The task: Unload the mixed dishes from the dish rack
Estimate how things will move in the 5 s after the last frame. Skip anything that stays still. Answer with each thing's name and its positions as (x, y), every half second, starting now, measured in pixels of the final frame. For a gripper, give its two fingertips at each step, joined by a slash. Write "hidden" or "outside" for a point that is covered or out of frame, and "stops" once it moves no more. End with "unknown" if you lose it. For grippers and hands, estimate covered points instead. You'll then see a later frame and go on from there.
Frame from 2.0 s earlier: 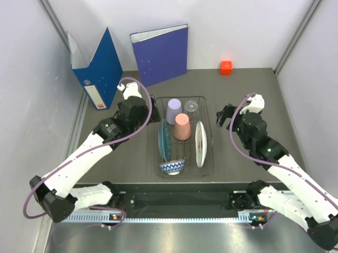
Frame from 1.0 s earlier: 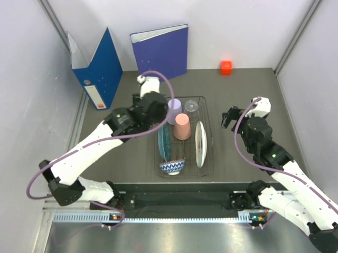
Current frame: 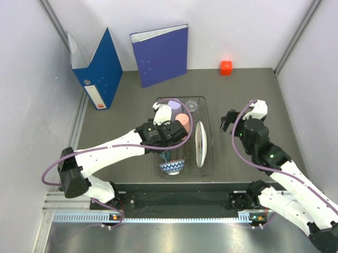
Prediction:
teal scalloped plate: (164, 141) (164, 141) (164, 141) (165, 131) (166, 112) (167, 93) (191, 91) (199, 90) (200, 91) (202, 98) (234, 77)
robot's left gripper: (153, 135)/(161, 135) (155, 138)/(161, 138) (157, 138)/(160, 138) (157, 134)/(160, 134) (156, 128)/(160, 128) (159, 99)/(162, 99) (178, 88)/(179, 87) (186, 85)/(187, 84) (187, 86)/(188, 85) (183, 86)/(189, 80) (153, 77)/(161, 70)
robot's right gripper: (223, 118)/(243, 120) (223, 119)/(242, 121) (222, 119)/(242, 122) (222, 119)/(242, 122) (222, 119)/(241, 122) (226, 104)/(246, 109) (219, 98)/(237, 102) (213, 91)/(225, 94) (214, 91)/(214, 91) (214, 97)/(215, 97) (246, 79)/(247, 80)

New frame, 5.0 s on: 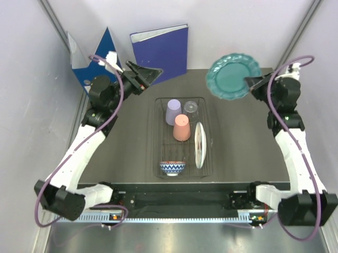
teal scalloped plate: (233, 76) (252, 94) (249, 99) (249, 93) (246, 98) stops
robot's left gripper: (153, 77)/(161, 70) (145, 107)/(156, 102) (147, 118)/(158, 113) (146, 121)/(158, 116) (148, 126)/(159, 120) (148, 126)/(159, 120) (148, 128)/(158, 123) (143, 133)/(155, 126) (142, 135)/(154, 128) stops
robot's right gripper: (247, 79)/(247, 80) (261, 98)/(262, 99) (258, 101)/(259, 102) (257, 97)/(258, 98) (251, 101)/(256, 111) (262, 100)/(270, 114) (225, 83)/(241, 90) (200, 120)/(221, 119) (199, 132)/(216, 130) (201, 140)/(214, 138) (201, 143)/(207, 142)

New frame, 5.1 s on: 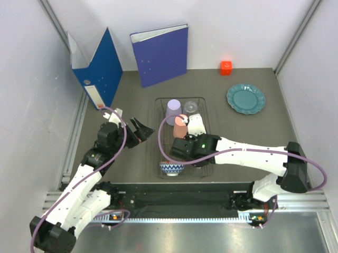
white watermelon-pattern plate: (200, 145) (200, 144) (200, 141) (199, 135) (193, 121) (186, 107) (180, 106) (177, 108) (175, 112) (149, 100) (123, 113)
robot's left gripper: (143, 137)/(154, 130) (143, 137)/(154, 130) (143, 137)/(154, 130) (143, 137)/(155, 130) (141, 127)/(153, 121) (150, 108)/(161, 105) (158, 104)/(164, 103) (162, 105)/(163, 104) (161, 109)/(162, 109) (133, 100)/(134, 99) (111, 118)/(113, 116)
robot's right gripper: (201, 143)/(206, 142) (203, 141)/(206, 141) (205, 133)/(206, 133) (207, 130)/(209, 129) (226, 109)/(228, 110) (203, 104)/(204, 104) (195, 101)/(195, 101) (193, 103)/(193, 103) (188, 103)/(197, 104) (205, 94)/(217, 95) (212, 103)/(225, 103)

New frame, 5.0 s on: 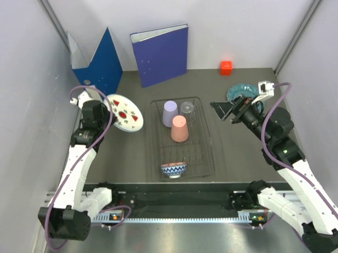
white watermelon-pattern plate: (123, 113) (130, 122) (136, 117) (136, 115) (135, 117) (130, 119) (130, 124) (130, 127) stops
robot's left gripper: (111, 116)/(113, 114) (120, 125)/(121, 124) (126, 121)/(127, 120) (126, 117)/(127, 116) (124, 121)/(125, 120) (119, 124)/(120, 122) (117, 133)/(122, 127) (111, 147)/(118, 138) (110, 131)/(119, 122) (128, 129)/(140, 122) (127, 131)/(139, 124)
robot's right gripper: (211, 102)/(225, 102) (209, 111)/(222, 111) (208, 113)/(221, 113) (208, 115)/(220, 114) (207, 117)/(220, 117) (207, 119)/(219, 118) (206, 118)/(219, 118) (205, 118)/(217, 119) (198, 117)/(214, 115) (179, 128)/(197, 121) (173, 125)/(191, 118)

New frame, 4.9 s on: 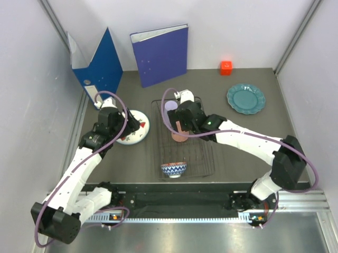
salmon pink cup: (180, 129) (180, 129) (181, 127) (180, 117) (177, 116) (178, 112) (174, 108) (169, 108) (160, 98) (125, 100) (124, 118)
robot's left gripper: (127, 130)/(139, 123) (127, 132)/(140, 125) (128, 131)/(140, 125) (132, 119)/(141, 112) (156, 107)/(158, 104) (155, 106)/(155, 104) (157, 109)/(156, 108) (160, 110)/(160, 110) (154, 98)/(154, 98) (130, 95)/(130, 95) (131, 114)/(131, 114)
robot's right gripper: (174, 125)/(192, 118) (175, 126)/(187, 121) (177, 124)/(188, 119) (198, 94)/(208, 93) (192, 110)/(191, 110) (195, 108)/(194, 107) (189, 102)/(189, 102) (183, 104)/(183, 103) (189, 102)/(197, 104) (205, 104)/(221, 108) (206, 110)/(222, 113)

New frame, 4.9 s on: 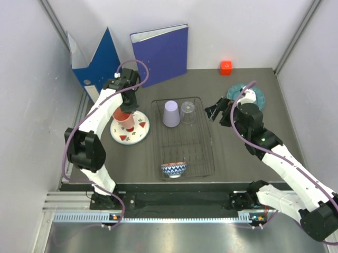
lavender cup: (171, 114) (171, 114) (171, 114) (171, 114) (171, 114) (171, 113) (179, 93) (194, 102) (198, 100) (216, 93) (249, 83)
robot's left gripper: (131, 113)/(131, 113) (131, 117)/(131, 116) (126, 100)/(136, 97) (157, 100)/(176, 100) (162, 109)/(178, 110) (164, 107)/(176, 108) (165, 87)/(176, 88) (179, 96)/(183, 95) (182, 95)/(185, 95) (166, 90)/(176, 88) (149, 97)/(162, 92)
robot's right gripper: (206, 109)/(222, 113) (204, 112)/(220, 115) (202, 112)/(218, 116) (208, 112)/(225, 115) (212, 114)/(230, 117) (212, 114)/(230, 117) (213, 112)/(229, 114) (209, 111)/(219, 108) (203, 107)/(208, 105) (219, 94)/(219, 94) (249, 79)/(249, 79)

